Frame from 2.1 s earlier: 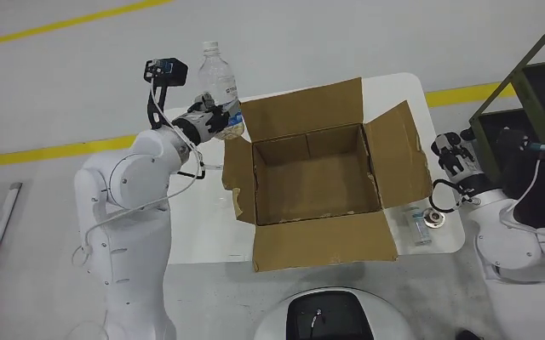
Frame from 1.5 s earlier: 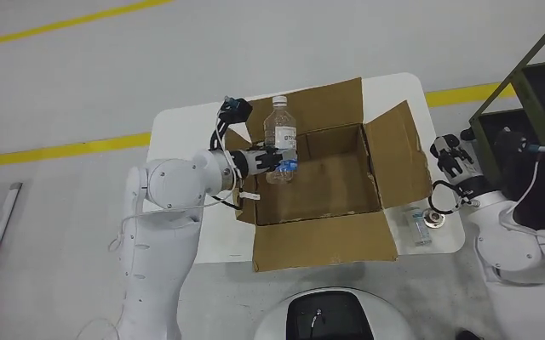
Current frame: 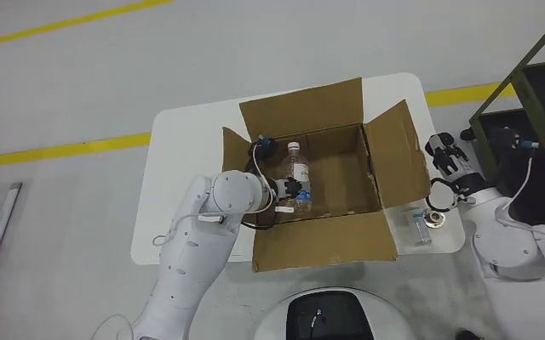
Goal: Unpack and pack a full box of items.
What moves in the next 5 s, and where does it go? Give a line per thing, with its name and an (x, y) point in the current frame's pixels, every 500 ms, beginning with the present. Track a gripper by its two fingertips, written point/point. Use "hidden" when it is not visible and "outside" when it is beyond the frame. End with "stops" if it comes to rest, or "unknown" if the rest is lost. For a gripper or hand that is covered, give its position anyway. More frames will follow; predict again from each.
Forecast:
clear plastic water bottle: (295, 178) (297, 182) (298, 186) (300, 188) (302, 189) stops
robot's left gripper: (289, 189)/(309, 186) (290, 194)/(310, 190) (288, 197)/(309, 194) (286, 201)/(308, 196) (277, 190)/(324, 180) (265, 172)/(316, 161) (227, 175)/(274, 161) (206, 176)/(253, 161) (209, 169)/(260, 157) (206, 148)/(266, 149) (160, 155)/(228, 149)
robot's right gripper: (431, 136)/(431, 136) (433, 136)/(434, 136) (437, 137)/(438, 137) (443, 125)/(444, 126) (427, 118)/(433, 128) (392, 135)/(406, 142) (405, 145)/(405, 145) (406, 154)/(406, 155) (425, 131)/(448, 137) (426, 135)/(457, 133) (446, 134)/(456, 131)

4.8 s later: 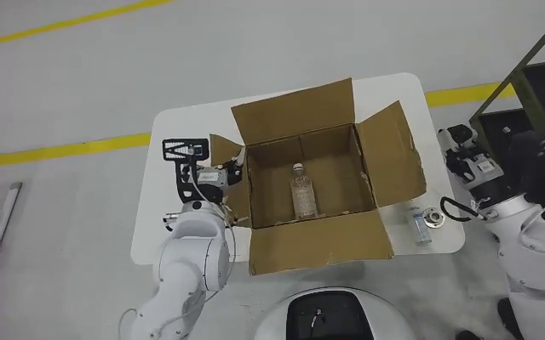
robot's left gripper: (185, 151)/(249, 150) (155, 158)/(223, 153) stops
robot's right gripper: (437, 131)/(450, 129) (445, 160)/(446, 160) (443, 172)/(444, 172) (473, 192)/(473, 192) (462, 200)/(462, 200) (453, 200)/(454, 199) (439, 217)/(461, 202) (431, 223)/(454, 208) (428, 223)/(449, 209) (425, 224)/(446, 211) (425, 223)/(443, 211)

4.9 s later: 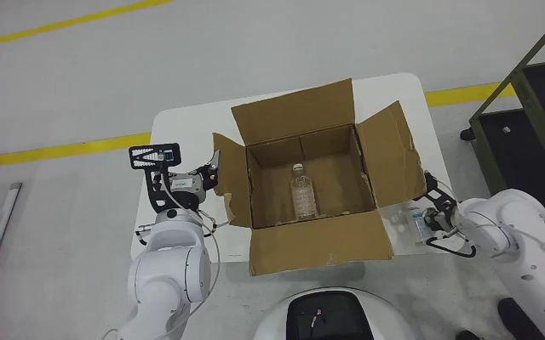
round metal flange: (433, 218) (446, 191) (460, 164) (417, 164) (373, 164) (325, 167) (283, 187) (277, 192) (281, 199) stops
robot's right gripper: (425, 223)/(444, 211) (432, 216)/(437, 213) (461, 162)/(466, 162) (416, 153)/(417, 152) (382, 162)/(384, 161) (319, 161)/(322, 159) (281, 186)/(284, 183) (274, 190)/(277, 187) (269, 199)/(281, 189) (271, 163)/(276, 160) (387, 95)/(387, 95)

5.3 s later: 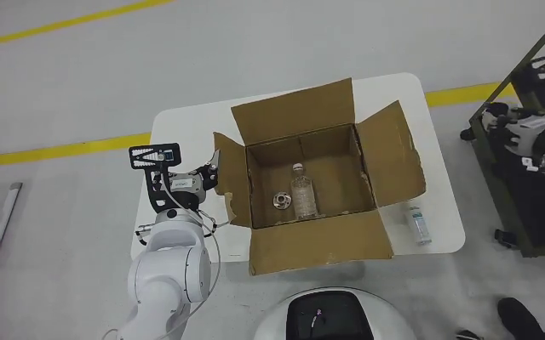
white spray bottle: (417, 223) (417, 223) (417, 223) (417, 223) (417, 223) (417, 223) (417, 223) (415, 222) (418, 216) (441, 181) (419, 164)
robot's right gripper: (481, 116)/(482, 116) (472, 189)/(473, 189) (447, 208)/(447, 208) (433, 213)/(458, 206) (408, 229)/(462, 212) (403, 226)/(436, 216) (395, 224)/(440, 213) (400, 220)/(425, 214) (406, 216)/(419, 213) (430, 173)/(438, 177) (430, 152)/(422, 157)

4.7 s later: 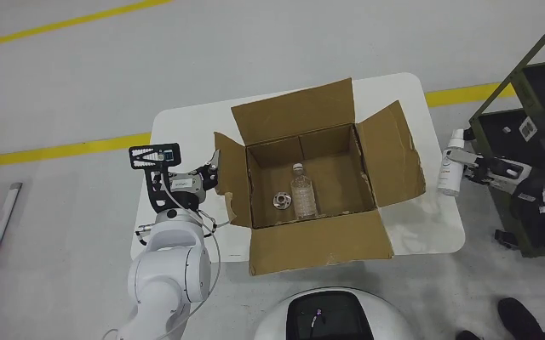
white spray bottle: (452, 164) (397, 164) (359, 167) (344, 163) (328, 184) (324, 188) (321, 190) stops
robot's right gripper: (447, 155)/(447, 160) (392, 155)/(387, 160) (352, 161)/(353, 164) (335, 159)/(342, 159) (319, 183)/(329, 181) (313, 185)/(327, 182) (311, 181)/(327, 178) (371, 100)/(371, 100) (471, 107)/(471, 107) (452, 125)/(452, 125) (392, 142)/(393, 142)

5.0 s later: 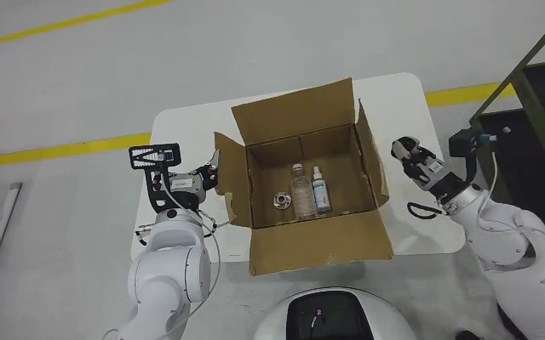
brown cardboard box: (307, 178) (306, 178) (306, 178) (306, 178) (308, 178) (310, 178) (310, 178) (310, 178) (311, 187) (312, 195) (312, 197)
robot's left gripper: (155, 158)/(223, 153) (155, 158)/(223, 153) (162, 161)/(222, 156) (199, 166)/(200, 166) (256, 167)/(256, 167) (272, 178)/(273, 178) (265, 174)/(266, 174) (271, 177)/(272, 177) (268, 175)/(269, 175) (245, 168)/(278, 179) (201, 172)/(259, 185)
robot's right gripper: (392, 142)/(393, 142) (345, 171)/(345, 170) (346, 163)/(346, 163) (416, 107)/(416, 107) (414, 101)/(415, 101) (384, 82)/(384, 82) (382, 83)/(383, 83) (354, 89)/(355, 89) (339, 93)/(340, 93) (341, 107)/(341, 107) (335, 125)/(335, 125)

